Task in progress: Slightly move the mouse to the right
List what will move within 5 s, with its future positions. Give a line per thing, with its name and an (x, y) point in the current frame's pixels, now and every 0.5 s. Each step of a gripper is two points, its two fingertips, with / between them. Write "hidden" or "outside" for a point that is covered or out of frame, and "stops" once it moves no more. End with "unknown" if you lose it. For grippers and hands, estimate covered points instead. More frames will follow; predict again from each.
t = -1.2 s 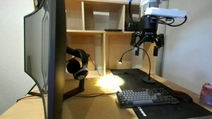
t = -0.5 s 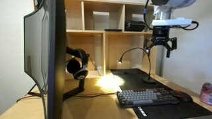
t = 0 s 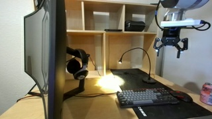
gripper: (176, 58)/(158, 56) (192, 66)/(173, 63) (191, 70)/(173, 67) (189, 81)/(174, 77) (186, 87)/(175, 83) (182, 90)/(175, 86) (182, 91)/(176, 86) (183, 94)/(178, 89) (183, 100)/(177, 95) (181, 99)/(177, 95) (180, 98)/(177, 94)

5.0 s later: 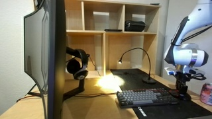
black and red computer mouse: (180, 95) (179, 91) (178, 90) (179, 92) (176, 92) (176, 92) stops
gripper: (180, 98)/(177, 94) (177, 94)/(177, 90) (176, 92)/(177, 90) (176, 93)/(180, 93) (172, 93)/(176, 93) (171, 93)/(176, 93) (170, 93)/(176, 93) (170, 93)/(176, 93) (169, 92)/(177, 92) (170, 89)/(177, 89) (182, 76)/(189, 76)

